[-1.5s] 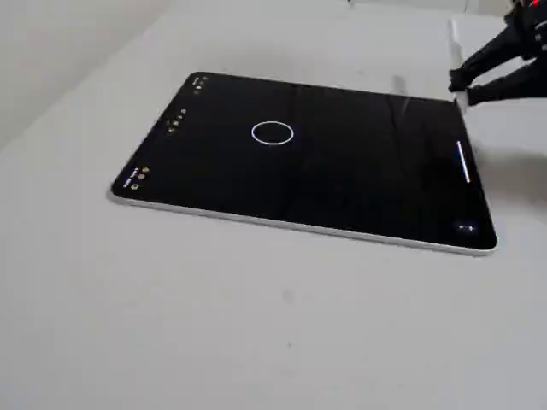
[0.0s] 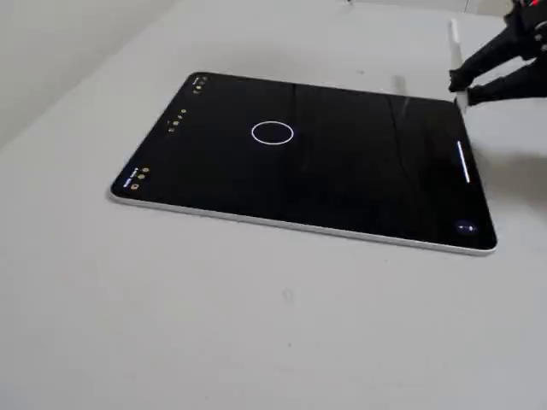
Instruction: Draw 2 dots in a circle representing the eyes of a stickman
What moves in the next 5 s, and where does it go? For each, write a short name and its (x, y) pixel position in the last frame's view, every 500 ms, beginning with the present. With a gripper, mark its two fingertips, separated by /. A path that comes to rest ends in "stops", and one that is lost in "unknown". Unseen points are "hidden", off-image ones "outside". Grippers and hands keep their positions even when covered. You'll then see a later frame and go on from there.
white stylus: (458, 67) (458, 67) (458, 67) (455, 63) (440, 40) (399, 31) (298, 50) (262, 50) (263, 55) (264, 62) (262, 63)
black robot gripper: (453, 83)/(467, 97) (453, 83)/(467, 97) (453, 83)/(467, 97) (450, 78)/(463, 92) (437, 55)/(443, 67) (394, 45)/(398, 53) (294, 79)/(295, 87) (260, 80)/(261, 90) (262, 85)/(263, 95) (264, 94)/(265, 103) (261, 96)/(263, 105)

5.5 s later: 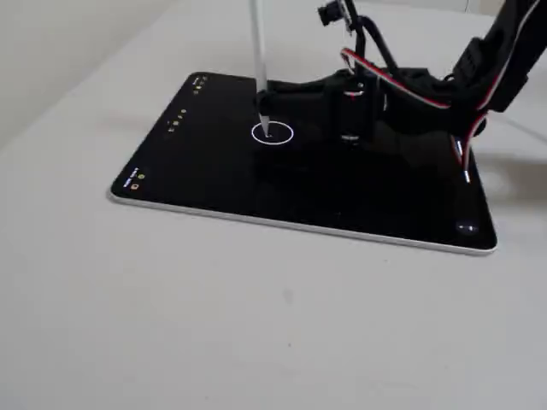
white stylus: (260, 63) (261, 63) (261, 32) (269, 38) (269, 43) (268, 46) (268, 52) (268, 61) (268, 61) (268, 58) (263, 52)
black robot gripper: (259, 96)/(261, 105) (260, 96)/(262, 105) (257, 61)/(258, 70) (266, 68)/(267, 76) (267, 73)/(268, 82) (266, 76)/(267, 85) (268, 83)/(269, 92) (269, 91)/(270, 101) (269, 91)/(270, 101) (268, 89)/(269, 98) (262, 83)/(263, 93)

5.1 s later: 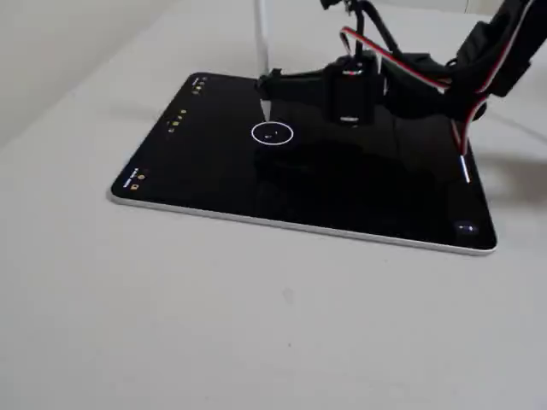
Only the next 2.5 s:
white stylus: (262, 50) (263, 56) (262, 50) (261, 45) (264, 13) hidden
black robot gripper: (261, 82)/(262, 91) (262, 86)/(263, 96) (261, 81)/(262, 90) (260, 75)/(260, 84) (259, 38)/(260, 47) outside

